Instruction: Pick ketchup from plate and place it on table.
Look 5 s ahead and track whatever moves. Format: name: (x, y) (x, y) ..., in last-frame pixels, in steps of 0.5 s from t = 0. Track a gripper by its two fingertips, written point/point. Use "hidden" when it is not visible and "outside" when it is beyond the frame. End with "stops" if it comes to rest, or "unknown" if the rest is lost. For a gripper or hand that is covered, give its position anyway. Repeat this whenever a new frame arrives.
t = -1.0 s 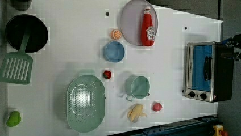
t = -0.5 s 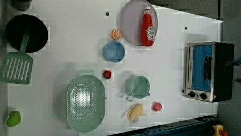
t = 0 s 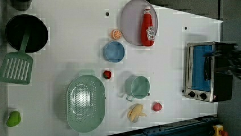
red ketchup bottle: (148, 28) (148, 28) (148, 28) (148, 28) (147, 27) (147, 25) (147, 23) (148, 26) (173, 18) (210, 24) (200, 54)
black two-finger gripper: (204, 56)/(215, 70) (171, 53)/(184, 62) (163, 42)/(176, 48) (156, 31)/(169, 35) (146, 28)/(159, 31) (142, 28)/(154, 30) (139, 27)/(150, 29) (139, 30)/(150, 31) (162, 22)/(174, 23) (197, 27)/(209, 29) (188, 57)/(200, 59)

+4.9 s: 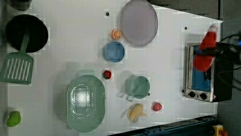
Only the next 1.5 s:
red ketchup bottle: (206, 50) (183, 64) (166, 70) (157, 74)
black two-finger gripper: (194, 53)/(205, 55) (172, 67)/(183, 69) (161, 71)/(172, 74) (155, 73)/(166, 77)

